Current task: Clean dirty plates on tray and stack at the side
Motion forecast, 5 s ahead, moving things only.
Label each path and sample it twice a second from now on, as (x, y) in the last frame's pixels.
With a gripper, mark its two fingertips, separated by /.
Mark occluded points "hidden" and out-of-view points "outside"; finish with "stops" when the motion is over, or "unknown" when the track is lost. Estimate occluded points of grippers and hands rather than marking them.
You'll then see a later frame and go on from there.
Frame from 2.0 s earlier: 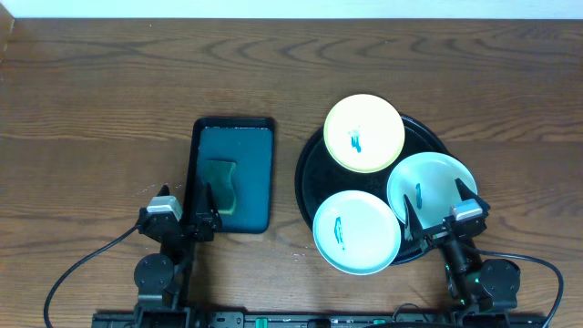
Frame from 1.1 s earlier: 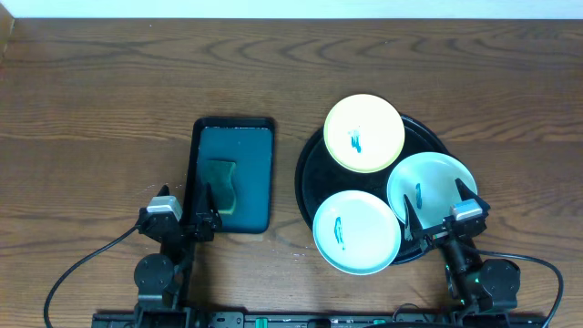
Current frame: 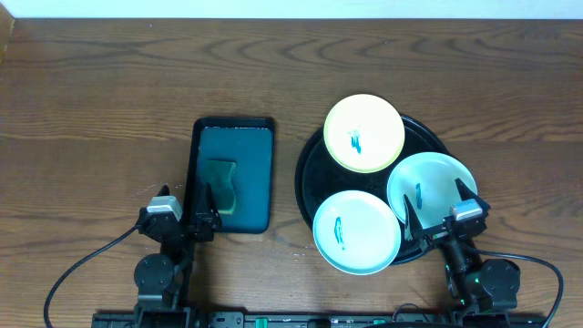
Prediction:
robot's left gripper: (166, 187)/(206, 185) (166, 187)/(206, 185) (167, 188)/(206, 185) (167, 173)/(209, 176) (160, 145)/(205, 144) (183, 174)/(222, 169) (208, 188)/(231, 184) (217, 186)/(226, 185) (208, 188)/(232, 185) (221, 202)/(224, 201) (203, 181)/(229, 176)
robot's right gripper: (406, 195)/(455, 181) (406, 195)/(455, 181) (407, 194)/(456, 180) (409, 190)/(461, 171) (412, 138)/(462, 125) (394, 134)/(436, 128) (384, 145)/(428, 137) stops

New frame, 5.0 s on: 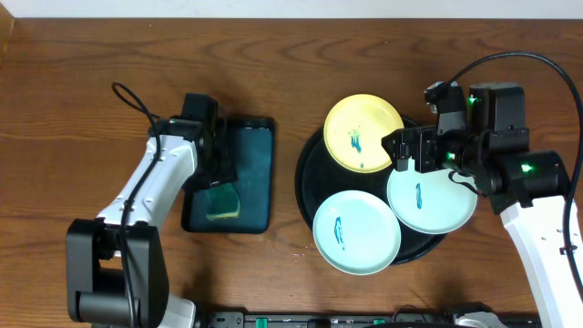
green and yellow sponge: (221, 196) (221, 194) (222, 193) (222, 191) (219, 184) (216, 180) (233, 178) (263, 175) (311, 189) (336, 203) (327, 201)
light blue plate: (356, 232) (356, 232) (356, 232) (356, 232) (356, 232) (355, 232) (348, 217) (346, 206) (346, 203) stops
yellow plate: (364, 133) (364, 133) (364, 133) (364, 133) (364, 133) (364, 133) (365, 133) (365, 133) (372, 131) (374, 129) (378, 129)
robot's left gripper: (203, 181)/(229, 176) (217, 179)/(219, 179) (212, 178)/(235, 173) (220, 188)/(224, 187) (217, 180)/(220, 179) (211, 166)/(213, 166) (211, 168)/(213, 168) (255, 165)/(258, 165) (319, 176)/(322, 176) (349, 204)/(351, 204) (312, 194)/(314, 194)
robot's right gripper: (385, 141)/(428, 134) (385, 141)/(428, 134) (385, 144)/(428, 138) (382, 159)/(422, 155) (382, 213)/(403, 215) (389, 238)/(400, 240) (390, 203)/(390, 203) (386, 208)/(386, 208) stops

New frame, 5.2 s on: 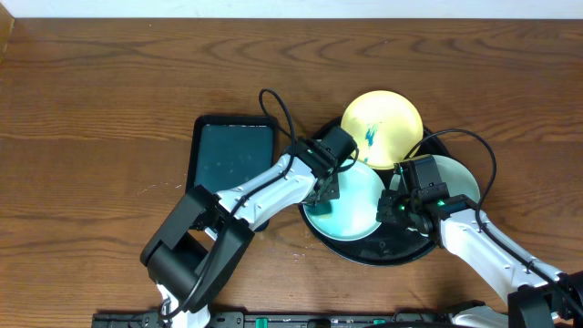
green and yellow sponge: (319, 196) (337, 197) (344, 197) (326, 191) (338, 188) (339, 197) (333, 196) (323, 186) hidden (338, 170) (337, 168)
light blue plate: (435, 196) (437, 193) (438, 192) (437, 198) (437, 201) (438, 197) (436, 200) (434, 209) stops
yellow plate: (382, 129) (381, 128) (382, 128) (388, 130) (392, 131) (387, 131) (388, 132) (397, 134) stops
robot's left gripper: (316, 189)/(319, 189) (362, 189)/(364, 189) (338, 198)/(341, 198) (306, 183)/(308, 183) (350, 182)/(352, 182) (362, 201)/(364, 201) (311, 189)/(314, 189) (305, 166)/(307, 166) (326, 158)/(329, 159) (341, 162)/(343, 162) (323, 153)/(325, 154)

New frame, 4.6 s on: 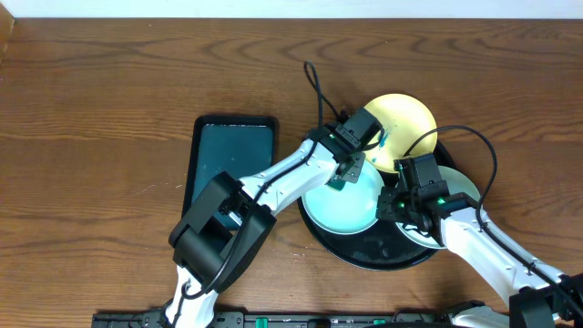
green and yellow sponge: (339, 171) (337, 167) (289, 158) (250, 157) (238, 171) (235, 178) stops
light blue plate: (343, 194) (343, 194) (348, 204) (354, 205) (362, 189) (355, 189) (341, 199) (344, 200) (344, 200) (352, 191) (359, 172)
robot's left gripper: (340, 161)/(342, 162) (323, 152)/(325, 154) (312, 142)/(314, 143) (231, 151)/(233, 150) (224, 165)/(231, 164) (222, 165)/(233, 163) (219, 166)/(237, 163) (216, 170)/(239, 166) (210, 170)/(245, 166) stops
robot's right gripper: (385, 203)/(385, 203) (385, 203)/(385, 203) (386, 204)/(386, 204) (396, 190)/(396, 190) (406, 166)/(406, 166) (386, 175)/(386, 175) (374, 197)/(380, 196) (367, 199)/(378, 198) (380, 187)/(393, 186) (385, 194)/(385, 194) (408, 154)/(408, 154)

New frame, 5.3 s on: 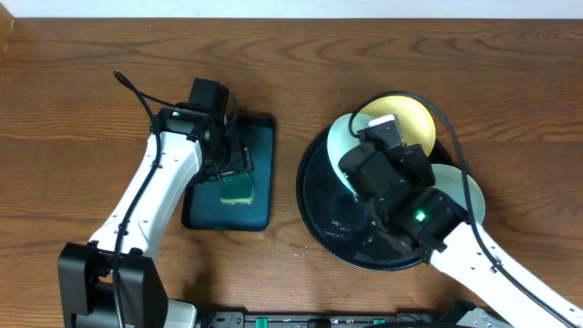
light blue plate: (362, 158) (362, 157) (362, 156) (361, 153) (363, 150) (369, 152) (357, 157) (366, 158) (395, 151) (458, 144) (510, 167)
robot's right gripper: (404, 146)/(404, 146) (396, 147)/(396, 147) (396, 147)/(396, 147) (394, 145)/(394, 145) (401, 143)/(401, 143) (413, 140)/(413, 140) (382, 145)/(382, 145) (384, 145)/(384, 145) (426, 146)/(426, 146) (541, 162)/(541, 162) (557, 195)/(557, 195)

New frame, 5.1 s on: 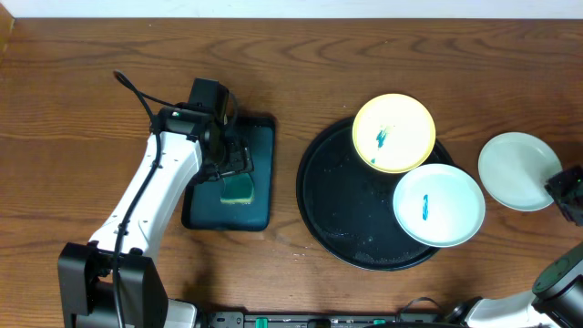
light blue plate: (439, 205) (439, 205) (439, 205) (433, 198) (404, 188) (377, 199) (370, 205) stops
yellow plate: (394, 133) (394, 133) (394, 133) (382, 128) (374, 125) stops
robot's left gripper: (210, 170)/(246, 166) (210, 170)/(246, 166) (209, 170)/(246, 166) (210, 170)/(246, 166) (210, 170)/(246, 166) (210, 170)/(246, 166) (214, 172)/(246, 167) (245, 194)/(247, 194) (223, 192)/(249, 187) (227, 172)/(234, 171) (212, 179)/(242, 176)
robot's right gripper: (557, 192)/(565, 203) (490, 165)/(506, 179) (482, 193)/(501, 203) (473, 216)/(473, 216) (450, 198)/(450, 198) (400, 204)/(414, 208) (410, 164)/(429, 166) stops

